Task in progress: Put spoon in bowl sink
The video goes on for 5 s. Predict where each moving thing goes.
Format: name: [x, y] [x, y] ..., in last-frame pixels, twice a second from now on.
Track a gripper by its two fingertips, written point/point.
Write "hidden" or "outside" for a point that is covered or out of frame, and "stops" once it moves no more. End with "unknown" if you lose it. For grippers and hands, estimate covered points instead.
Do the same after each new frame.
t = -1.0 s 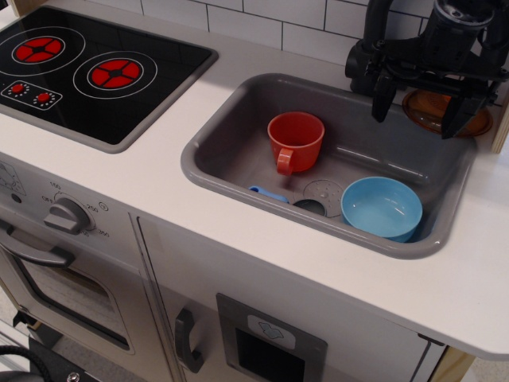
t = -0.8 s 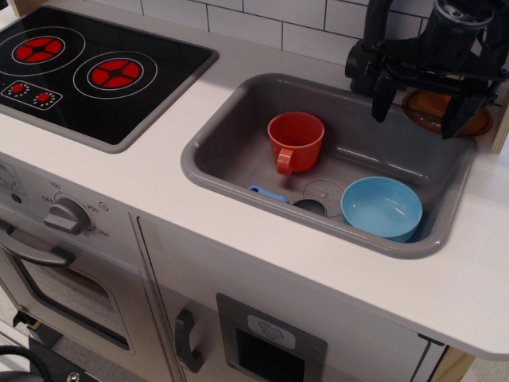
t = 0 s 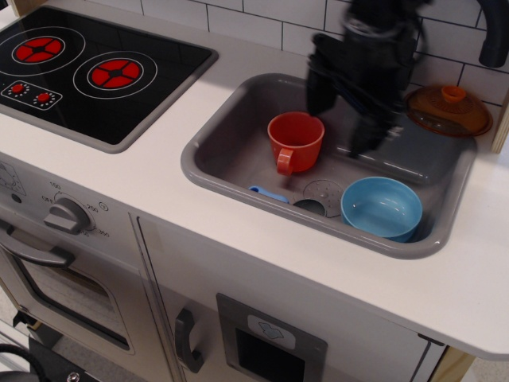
spoon with blue handle: [288, 202] [288, 202] [288, 202] [288, 202] [288, 202] [288, 202] [288, 204] [287, 208] [287, 201] [280, 177] [274, 154]
black robot gripper: [314, 115]/[355, 154] [318, 117]/[326, 156] [326, 135]/[303, 173] [322, 147]/[294, 182] [325, 170]/[294, 203] [335, 188]/[304, 216] [337, 199]/[307, 221] [330, 205]/[306, 223] [317, 212]/[309, 219] [310, 180]/[306, 188] [303, 149]/[303, 158]

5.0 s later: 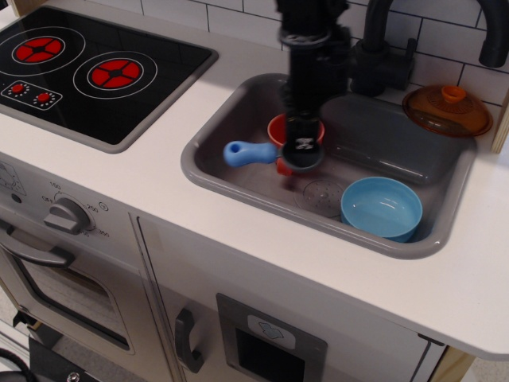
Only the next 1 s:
spoon with blue handle: [274, 154] [313, 175] [352, 196]
black robot gripper: [303, 149]/[303, 158] [338, 164]/[342, 173] [374, 180]/[381, 189]

